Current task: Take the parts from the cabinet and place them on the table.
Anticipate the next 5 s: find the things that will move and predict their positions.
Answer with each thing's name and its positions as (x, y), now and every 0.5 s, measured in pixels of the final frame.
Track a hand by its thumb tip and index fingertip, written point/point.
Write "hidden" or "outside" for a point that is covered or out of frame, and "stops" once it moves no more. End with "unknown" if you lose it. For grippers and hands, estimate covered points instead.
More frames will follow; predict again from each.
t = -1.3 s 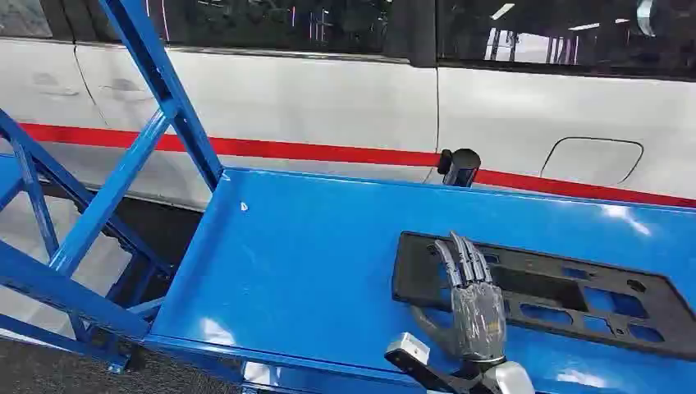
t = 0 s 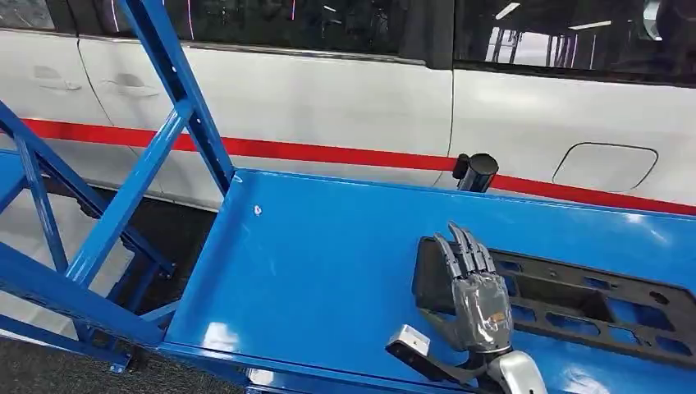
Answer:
black plastic license plate bracket: (568, 304) (576, 300) (584, 296) (592, 293) (590, 287) (588, 281) (581, 272) (586, 272) (593, 271) (595, 265) (599, 241)
right robot hand: (418, 308)/(437, 236) (448, 310)/(471, 236) (478, 312)/(505, 236) (509, 315)/(538, 236) (508, 300)/(531, 245) (508, 286)/(523, 254) (503, 274)/(515, 253) (509, 273)/(520, 251) (517, 274)/(527, 250) (520, 272)/(528, 246) (536, 250)/(543, 225)

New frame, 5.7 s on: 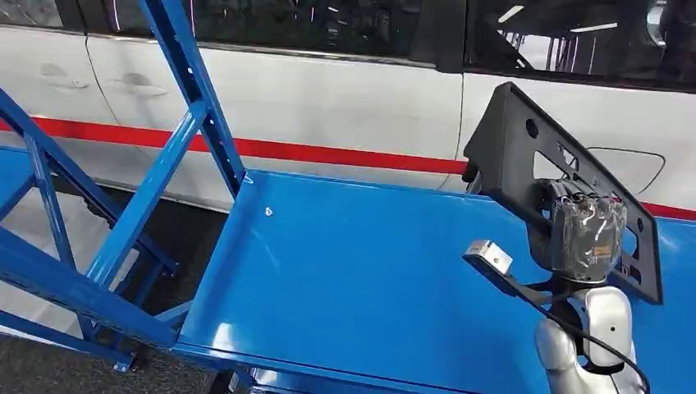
black plastic license plate bracket: (573, 196) (573, 212) (570, 212) (567, 211) (563, 210) (575, 218) (559, 220) (547, 220) (535, 220) (535, 217) (524, 213)
right robot hand: (534, 214)/(542, 187) (518, 226)/(524, 201) (516, 226)/(523, 201) (513, 226)/(521, 201) (511, 226)/(520, 200) (518, 235)/(525, 210) (515, 235)/(525, 211) (513, 237)/(525, 214) (512, 239)/(525, 216) (513, 237)/(528, 214) (503, 232)/(519, 210)

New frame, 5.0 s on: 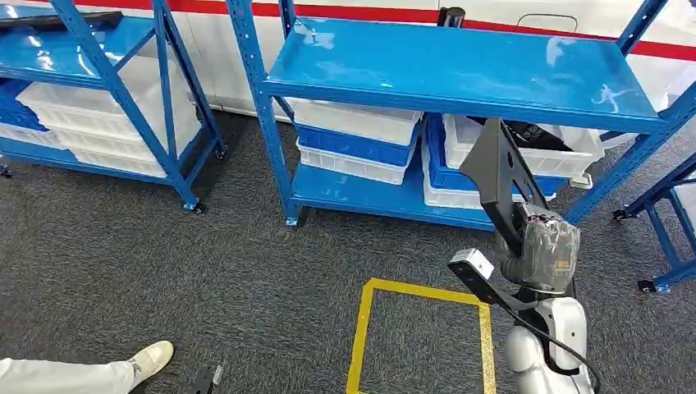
black plastic license plate bracket: (524, 213) (525, 226) (529, 230) (535, 233) (542, 239) (553, 243) (581, 218) (607, 149) (599, 89) (593, 80) (584, 91)
right robot hand: (503, 232)/(519, 210) (505, 244)/(521, 223) (510, 249)/(525, 227) (516, 252)/(532, 230) (522, 258)/(538, 236) (532, 264)/(549, 241) (556, 239)/(575, 216) (579, 169)/(602, 145) (572, 106)/(594, 81) (566, 95)/(587, 71) (558, 105)/(579, 81)

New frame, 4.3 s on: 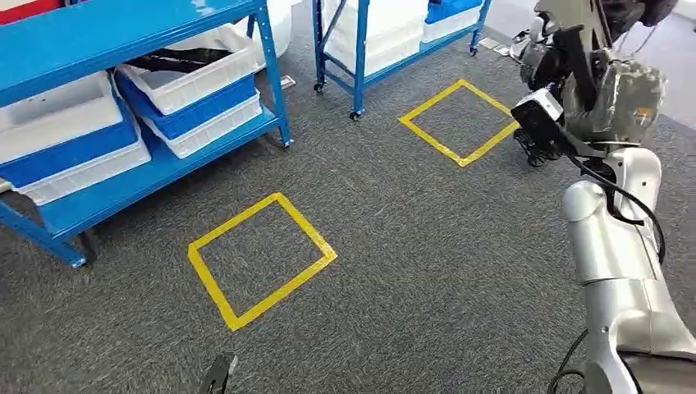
black plastic license plate bracket: (596, 75) (588, 87) (579, 98) (571, 110) (581, 119) (595, 107) (623, 89) (655, 71) (656, 65) (647, 84) (645, 96)
right robot hand: (569, 91)/(590, 67) (561, 101)/(583, 77) (554, 111)/(575, 87) (546, 121)/(567, 97) (555, 130)/(577, 105) (568, 117)/(590, 92) (596, 99)/(619, 74) (626, 79)/(650, 54) (625, 71)/(651, 45) (616, 90)/(640, 64) (613, 100)/(636, 74)

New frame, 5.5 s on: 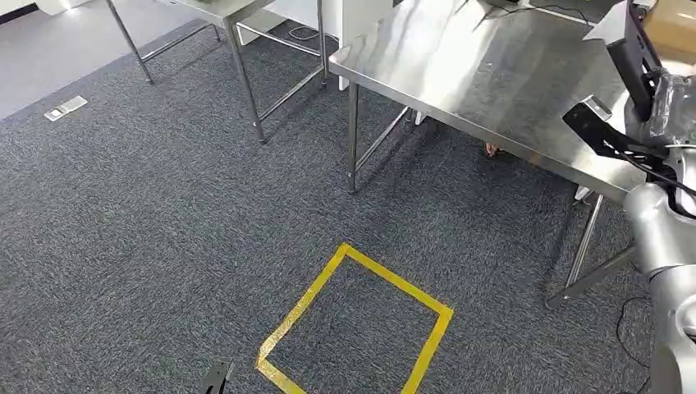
black plastic license plate bracket: (660, 106) (650, 111) (655, 116) (655, 121) (643, 120) (644, 126) (628, 126) (620, 124) (610, 125) (614, 127) (610, 134)
right robot hand: (631, 109)/(652, 83) (621, 113)/(643, 87) (625, 119)/(646, 93) (625, 123)/(647, 97) (614, 122)/(636, 97) (615, 128)/(637, 101) (599, 127)/(619, 101) (590, 124)/(610, 98) (581, 124)/(601, 98) (583, 125)/(602, 99) (575, 129)/(591, 103)

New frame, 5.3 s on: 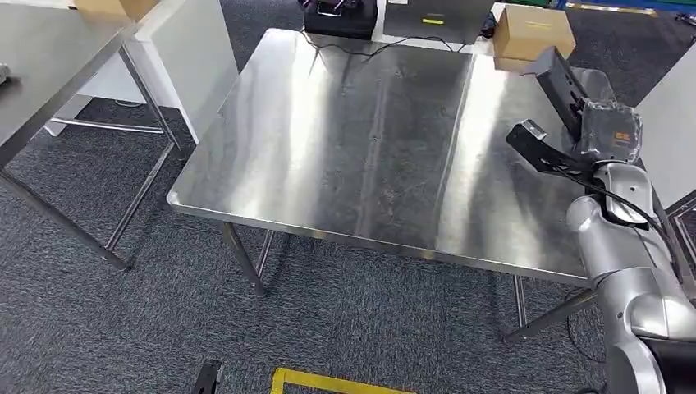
black plastic license plate bracket: (606, 139) (606, 141) (609, 145) (608, 149) (602, 153) (584, 160) (555, 170) (538, 182) (525, 191) (521, 194) (520, 196)
right robot hand: (568, 132)/(582, 107) (568, 133)/(584, 107) (571, 137)/(586, 111) (571, 141)/(585, 116) (563, 144)/(577, 119) (541, 145)/(551, 120) (507, 143)/(513, 118) (486, 145)/(491, 122) (470, 154)/(475, 130) (465, 160)/(471, 129) (464, 166)/(469, 126)

